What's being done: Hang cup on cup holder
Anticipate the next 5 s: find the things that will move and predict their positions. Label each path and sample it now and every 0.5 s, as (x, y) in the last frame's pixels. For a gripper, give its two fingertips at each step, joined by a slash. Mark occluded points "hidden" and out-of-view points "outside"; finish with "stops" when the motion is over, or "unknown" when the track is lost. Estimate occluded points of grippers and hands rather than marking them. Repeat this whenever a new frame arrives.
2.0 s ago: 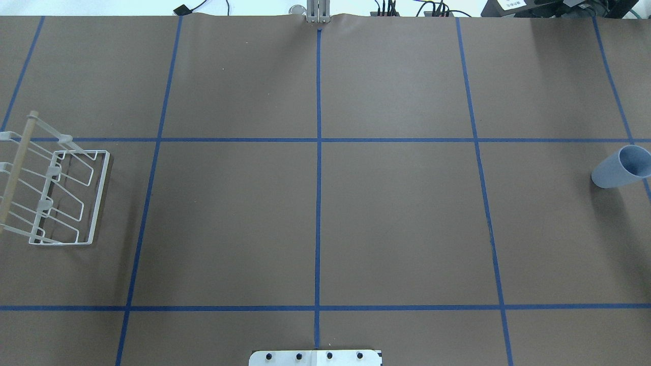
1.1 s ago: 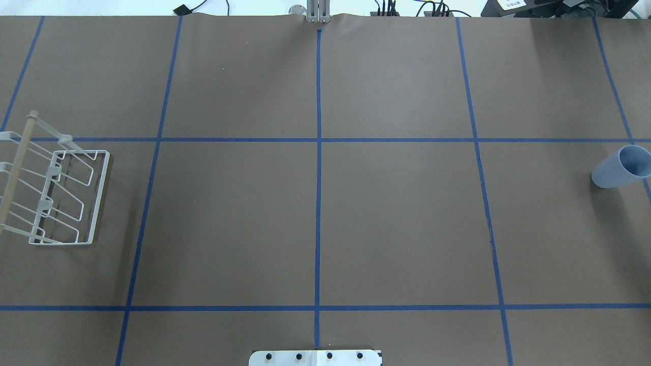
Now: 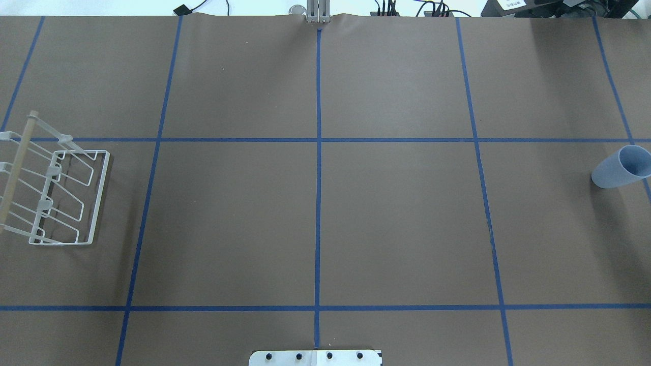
light blue cup: (623, 167) (623, 167) (623, 167) (623, 167) (623, 167) (622, 167) (608, 162) (563, 143) (518, 125) (465, 108) (408, 103)
robot's left gripper: outside outside outside outside outside outside outside outside outside outside/(8, 112) (41, 93)/(74, 86)
robot's right gripper: outside outside (638, 153)/outside (626, 155)/outside (628, 159)/outside (629, 165)/outside (637, 166)/(638, 166) (630, 152)/(632, 151) (562, 130)/(564, 130) (476, 117)/(478, 118) (421, 120)/(422, 122)

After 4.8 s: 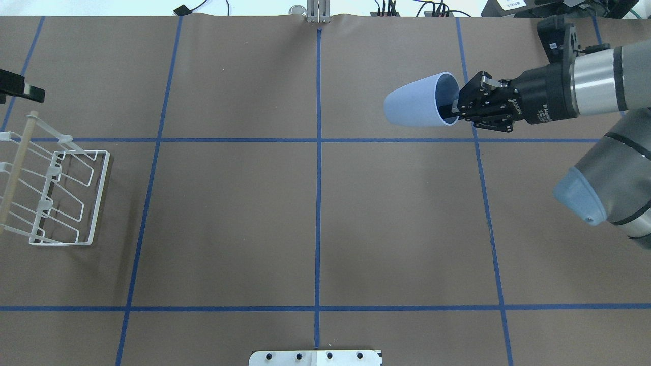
light blue cup: (423, 101) (389, 105) (364, 115) (341, 126) (317, 136) (306, 146) (298, 156) (294, 163) (291, 168) stops
robot's left gripper: (10, 98)/(44, 97) (74, 87)/(102, 73) (148, 107)/(164, 82) (213, 125)/(215, 82) (234, 134)/(216, 80) (244, 150)/(222, 95) (257, 173)/(236, 117) (265, 185)/(247, 130) (272, 189)/(255, 135) (276, 187)/(261, 141) (274, 187)/(260, 144)
robot's right gripper: (438, 115)/(440, 117) (405, 123)/(406, 125) (379, 134)/(380, 136) (347, 146)/(347, 148) (334, 160)/(334, 163) (324, 170)/(324, 173) (316, 180)/(317, 183) (313, 185)/(313, 188) (309, 191)/(309, 193) (305, 190)/(306, 198) (321, 169)/(326, 212)

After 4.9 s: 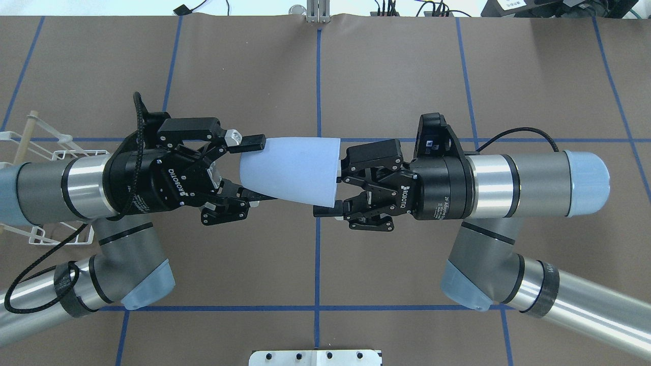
light blue cup: (292, 170) (268, 163) (187, 95) (136, 68) (93, 53) (57, 50) (40, 65) (37, 86) (37, 109) (43, 120) (51, 128)
robot's left gripper: (275, 187)/(262, 144) (257, 183)/(240, 138) (179, 116)/(154, 71) (131, 81)/(123, 47) (78, 53)/(89, 33) (28, 48)/(49, 41) (14, 59)/(42, 54) outside/(33, 76) (11, 100)/(46, 98) (16, 108)/(51, 107) (29, 120)/(63, 119)
robot's right gripper: (315, 173)/(319, 210) (352, 163)/(352, 206) (402, 124)/(397, 167) (459, 97)/(457, 130) (510, 82)/(517, 103) (552, 85)/(568, 96) (568, 91)/(588, 98) (591, 94)/(618, 96) (618, 103)/(649, 99) (641, 111)/outside outside

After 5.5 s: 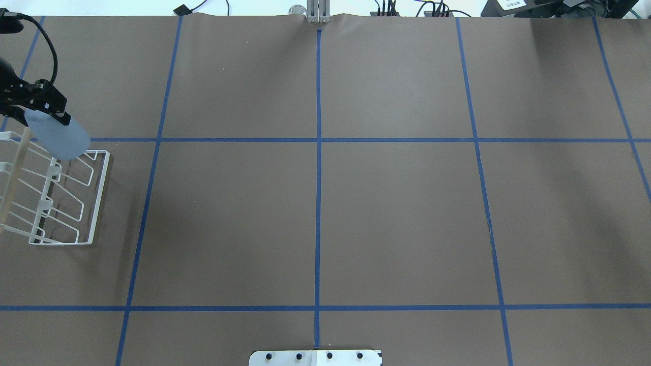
light blue cup: (58, 134) (67, 139) (79, 145) (85, 149) stops
robot's left gripper: (34, 123)/(67, 122) (40, 129)/(72, 129) (42, 134)/(74, 133) (41, 138)/(81, 136) outside/(26, 114) outside outside outside outside outside outside

